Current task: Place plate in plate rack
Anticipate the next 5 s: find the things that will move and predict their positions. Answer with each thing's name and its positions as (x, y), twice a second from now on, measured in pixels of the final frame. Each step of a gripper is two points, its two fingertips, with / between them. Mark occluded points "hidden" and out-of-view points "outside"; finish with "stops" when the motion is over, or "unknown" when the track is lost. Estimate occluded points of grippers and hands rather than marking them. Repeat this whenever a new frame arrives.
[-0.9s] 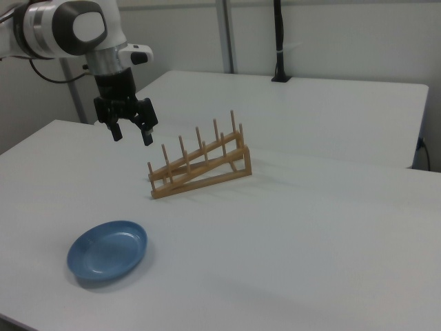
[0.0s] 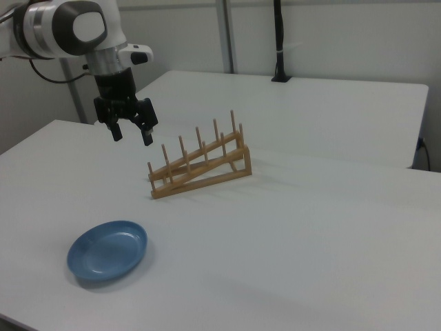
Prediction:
blue plate: (107, 251) (107, 251) (107, 251) (108, 249) (112, 216) (116, 184) (137, 153) (167, 124) (193, 102) (192, 120) (193, 130)
gripper: (149, 144)/(121, 140) (153, 172)/(118, 173) (161, 223)/(132, 227) (152, 245)/(142, 246) (148, 238)/(146, 239) (150, 178)/(148, 178) (157, 131)/(155, 131) (185, 93)/(184, 93) (204, 98)/(204, 98) (198, 113)/(197, 113) (201, 116)/(194, 119)

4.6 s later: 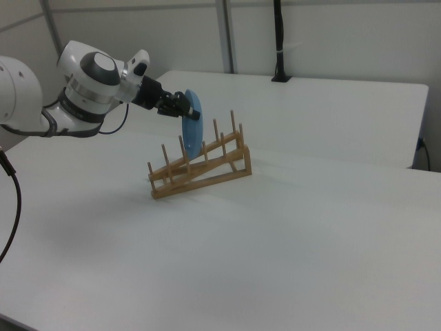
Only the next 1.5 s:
blue plate: (192, 124) (193, 131) (194, 137) (194, 137)
gripper: (198, 116)/(198, 117) (201, 116)/(193, 119) (194, 113)/(179, 117) (169, 122)/(151, 117)

